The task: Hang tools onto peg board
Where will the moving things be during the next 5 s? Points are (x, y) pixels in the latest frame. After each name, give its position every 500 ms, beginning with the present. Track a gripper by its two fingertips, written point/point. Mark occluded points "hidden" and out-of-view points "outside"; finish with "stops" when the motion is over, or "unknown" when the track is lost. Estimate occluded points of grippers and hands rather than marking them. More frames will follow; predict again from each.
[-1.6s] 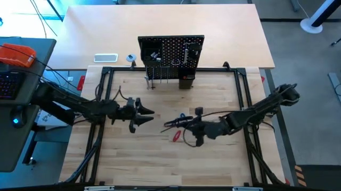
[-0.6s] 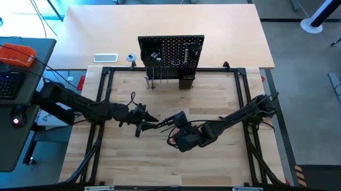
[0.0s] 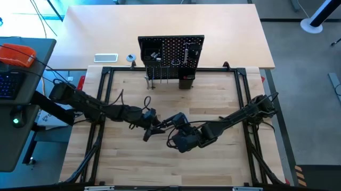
black pliers: (163, 125) (164, 124) (165, 124) (167, 124) (168, 124) (170, 125) (171, 125) (172, 126) (174, 126) (172, 126) (170, 125)
robot's right gripper: (173, 122)/(173, 121) (176, 122)/(176, 121) (177, 123)/(176, 121) (177, 123)/(177, 122) (179, 124)/(178, 122) (181, 125)/(180, 123) (185, 127)/(184, 124) (187, 131)/(186, 127) (189, 130)/(189, 127) (178, 127)/(178, 123) (175, 130)/(174, 127)

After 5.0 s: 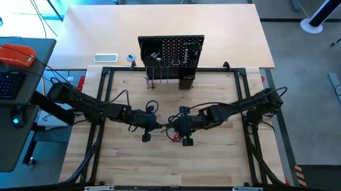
black pliers: (170, 125) (170, 125) (169, 126) (169, 126) (169, 127) (167, 123) (162, 115) (161, 107) (166, 99) (166, 95) (165, 93)
robot's left gripper: (162, 127)/(162, 127) (162, 127)/(162, 127) (162, 128)/(162, 128) (161, 128)/(161, 128) (161, 128)/(161, 128) (161, 126)/(161, 127) (153, 113)/(153, 120) (144, 110)/(144, 118) (141, 111)/(141, 119) (142, 111)/(142, 119) (144, 113)/(144, 121)
robot's right gripper: (175, 130)/(174, 127) (174, 127)/(174, 123) (174, 128)/(173, 126) (174, 130)/(174, 122) (176, 128)/(176, 124) (176, 126)/(176, 125) (175, 120)/(175, 119) (175, 113)/(175, 112) (171, 104)/(171, 104) (167, 106)/(167, 106) (167, 99)/(167, 98)

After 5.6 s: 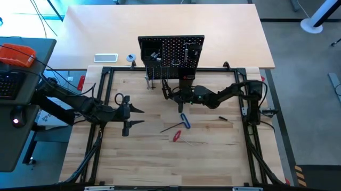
black pliers: (166, 89) (166, 88) (166, 88) (166, 89) (165, 91) (161, 98) (163, 101) (165, 102) (165, 103) stops
robot's left gripper: (144, 113)/(144, 121) (144, 112)/(144, 120) (144, 112)/(144, 120) (144, 112)/(144, 120) (144, 112)/(144, 120) (144, 112)/(144, 120) (145, 107)/(146, 114) (156, 103)/(157, 110) (165, 104)/(165, 110) (167, 107)/(167, 110) (166, 107)/(166, 108)
robot's right gripper: (167, 96)/(167, 96) (168, 95)/(168, 94) (168, 94)/(169, 93) (167, 95)/(167, 94) (166, 98)/(166, 97) (161, 96)/(162, 96) (165, 107)/(165, 107) (166, 109)/(166, 108) stops

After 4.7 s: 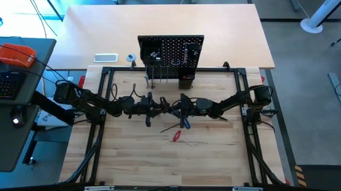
black pliers: (164, 105) (164, 105) (165, 100) (163, 95) (161, 90) (161, 86) (162, 86) (161, 86) (160, 84) (160, 82) (161, 81)
robot's left gripper: (166, 108)/(166, 110) (166, 107)/(166, 108) (166, 101)/(166, 102) (164, 92)/(164, 93) (161, 89)/(162, 90) (161, 90)/(161, 90) (163, 89)/(163, 89) (160, 88)/(161, 88) (160, 88)/(160, 88) (161, 85)/(162, 86) (160, 83)/(160, 83)
robot's right gripper: (165, 110)/(165, 109) (165, 111)/(165, 110) (166, 110)/(167, 105) (167, 112)/(169, 105) (170, 112)/(172, 105) stops

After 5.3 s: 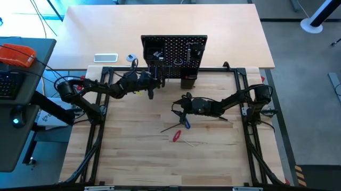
black pliers: (161, 80) (165, 81) (167, 85) stops
robot's left gripper: (161, 82)/(162, 82) (162, 82)/(163, 85) (164, 89)/(165, 93) (163, 87)/(164, 91) (161, 87)/(162, 91) (155, 87)/(156, 92) (153, 99)/(153, 104) (155, 119)/(155, 124) (163, 134)/(162, 139) (166, 140)/(166, 146) (168, 137)/(168, 142)
robot's right gripper: (171, 110)/(173, 103) (171, 110)/(173, 103) (171, 114)/(173, 107) (171, 115)/(173, 108) (171, 115)/(173, 108) (172, 118)/(173, 110) (176, 128)/(175, 121) (178, 138)/(177, 131) (177, 140)/(176, 132) (177, 141)/(175, 133) (177, 134)/(177, 132)

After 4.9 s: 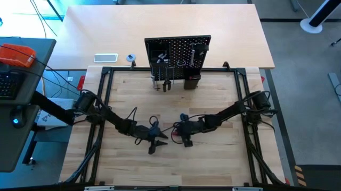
robot's left gripper: (168, 139)/(168, 144) (168, 135)/(169, 140) (168, 135)/(168, 141) (169, 134)/(169, 139) (169, 134)/(169, 139) (169, 132)/(169, 137) (170, 131)/(170, 136) (177, 131)/(177, 136) (177, 134)/(177, 139) (178, 139)/(177, 144) (179, 139)/(178, 144)
robot's right gripper: (178, 135)/(177, 131) (177, 132)/(177, 132) (180, 135)/(179, 129) (178, 136)/(177, 129) (178, 136)/(178, 133) (177, 131)/(177, 131) (180, 133)/(180, 131) (183, 141)/(183, 137) (184, 139)/(185, 135) (187, 140)/(187, 135) (187, 141)/(187, 135)

